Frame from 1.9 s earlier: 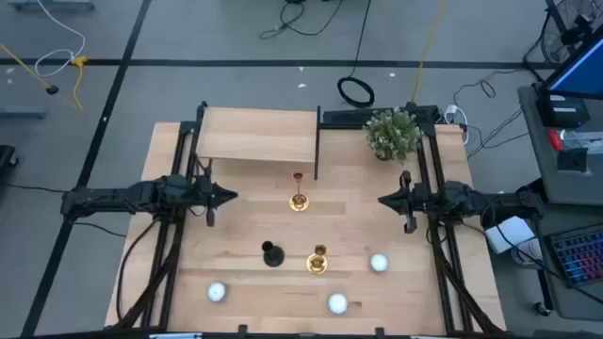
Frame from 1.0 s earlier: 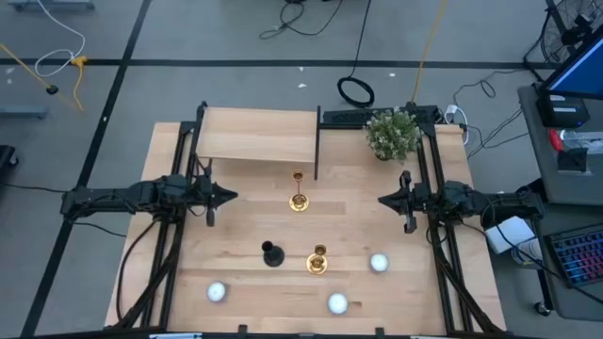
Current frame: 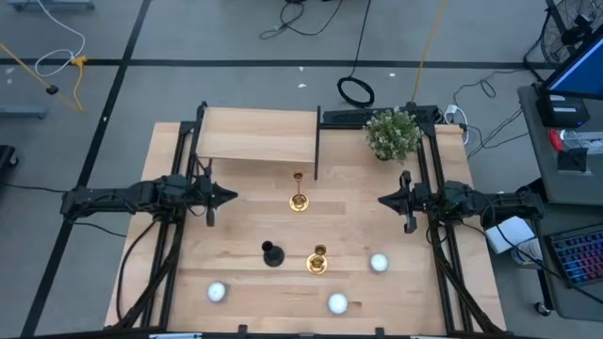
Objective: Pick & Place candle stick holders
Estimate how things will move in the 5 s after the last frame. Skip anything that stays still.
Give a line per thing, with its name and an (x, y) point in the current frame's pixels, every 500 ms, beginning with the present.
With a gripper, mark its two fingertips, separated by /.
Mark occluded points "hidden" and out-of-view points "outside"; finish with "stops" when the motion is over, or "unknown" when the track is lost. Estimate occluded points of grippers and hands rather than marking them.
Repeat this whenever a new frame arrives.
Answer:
robot's left gripper: (237, 195)/(238, 196) (237, 195)/(238, 196) (237, 195)/(238, 196) (237, 195)/(238, 196) (237, 195)/(238, 196) (237, 194)/(238, 195) (238, 192)/(238, 193) (238, 191)/(238, 192) (241, 188)/(241, 196) (250, 188)/(249, 198) (271, 187)/(271, 199)
robot's right gripper: (378, 201)/(378, 200) (378, 201)/(378, 200) (378, 201)/(378, 200) (378, 201)/(378, 200) (378, 201)/(378, 200) (379, 199)/(379, 199) (380, 194)/(380, 194) (381, 194)/(381, 192) (378, 199)/(378, 188) (374, 200)/(374, 189) (372, 201)/(371, 190)

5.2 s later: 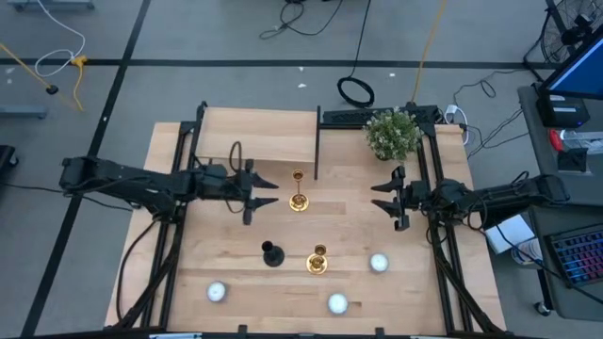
gold candlestick holder: (299, 192) (299, 192) (299, 192) (298, 190) (295, 188) (263, 177) (234, 143) (219, 124) (212, 120) (209, 118) (207, 115)
robot's left gripper: (279, 187)/(279, 199) (293, 181)/(295, 192) (302, 180)/(304, 191) (302, 179)/(303, 180) (296, 178)/(296, 179) (260, 162)/(260, 163) (227, 125)/(228, 126) (213, 106)/(214, 107) (206, 100)/(208, 101) (206, 93)/(209, 93) (206, 92)/(209, 93)

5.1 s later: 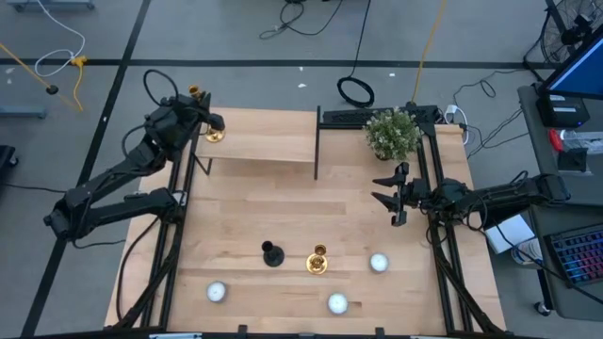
robot's left gripper: (205, 92)/(210, 94) (205, 97)/(214, 101) (201, 103)/(211, 107) (201, 107)/(210, 111) (211, 118)/(219, 124) (230, 151)/(233, 160) (250, 175)/(251, 186) (269, 199)/(268, 210) (281, 221)/(279, 233) (295, 238)/(291, 249) (299, 242)/(295, 254)
robot's right gripper: (371, 194)/(372, 183) (371, 194)/(372, 183) (371, 194)/(372, 183) (371, 194)/(372, 183) (371, 194)/(372, 183) (371, 194)/(372, 183) (371, 194)/(372, 183) (371, 194)/(372, 183) (371, 194)/(372, 183) (371, 194)/(372, 184) (369, 207)/(368, 196)

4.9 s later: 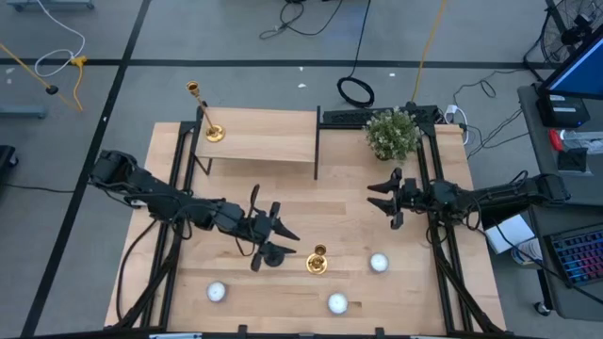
gold candlestick holder: (318, 260) (318, 260) (318, 260) (318, 260) (318, 260) (318, 260) (318, 260) (319, 263) (311, 254) (307, 223) (308, 178)
robot's left gripper: (299, 241)/(296, 252) (299, 241)/(295, 252) (285, 234)/(283, 245) (273, 229)/(270, 241) (268, 222)/(266, 234) (269, 220)/(267, 233) (269, 219)/(267, 231) (269, 219)/(267, 232) (254, 212)/(252, 225) stops
robot's right gripper: (368, 200)/(368, 190) (364, 227)/(360, 215) (344, 241)/(340, 229) (329, 255)/(324, 243) (325, 256)/(321, 245) (325, 256)/(321, 245) (315, 268)/(310, 256) (312, 262)/(312, 260) (308, 250)/(308, 249) (296, 217)/(296, 216) (297, 157)/(297, 157)

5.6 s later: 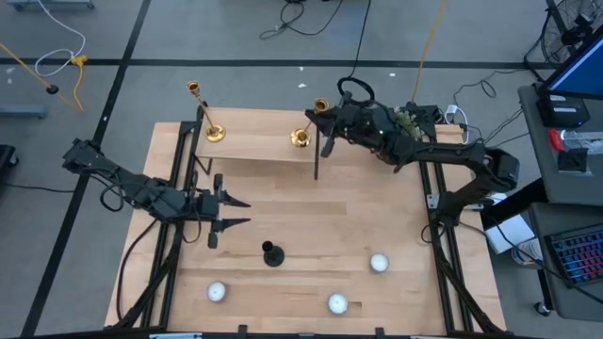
gold candlestick holder: (309, 124) (305, 111) (301, 104) stops
robot's left gripper: (251, 207)/(250, 219) (251, 203)/(251, 216) (251, 203)/(251, 215) (251, 203)/(251, 215) (251, 202)/(251, 215) (249, 191)/(251, 203) (230, 161)/(237, 171) (199, 133)/(209, 140) (199, 129)/(208, 136) (201, 120)/(210, 126) (203, 109)/(212, 114)
robot's right gripper: (305, 112)/(306, 111) (307, 93)/(308, 92) (297, 84)/(297, 83) (295, 88)/(295, 88) (294, 93)/(297, 88) (296, 97)/(302, 86) (312, 117)/(317, 106) (310, 166)/(312, 153) (320, 192)/(318, 177) stops

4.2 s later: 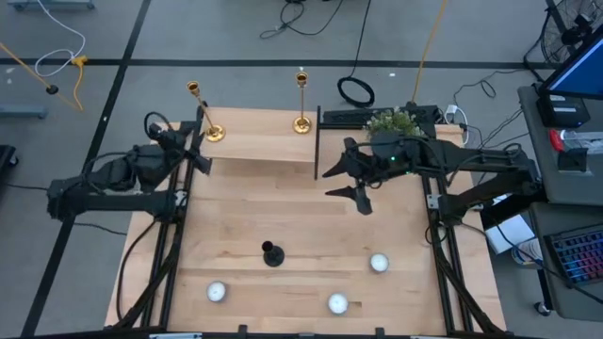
gold candlestick holder: (205, 112) (205, 112) (205, 112) (209, 113) (228, 104) (258, 94) (264, 95) (264, 99) (264, 103) stops
robot's left gripper: (197, 125)/(206, 132) (202, 116)/(212, 122) (205, 107)/(214, 111) (215, 109)/(216, 109) (234, 101)/(234, 101) (266, 88)/(267, 88) (268, 94)/(269, 94) (268, 96)/(269, 97) (271, 99)/(273, 101) (271, 99)/(273, 101) (268, 97)/(276, 105)

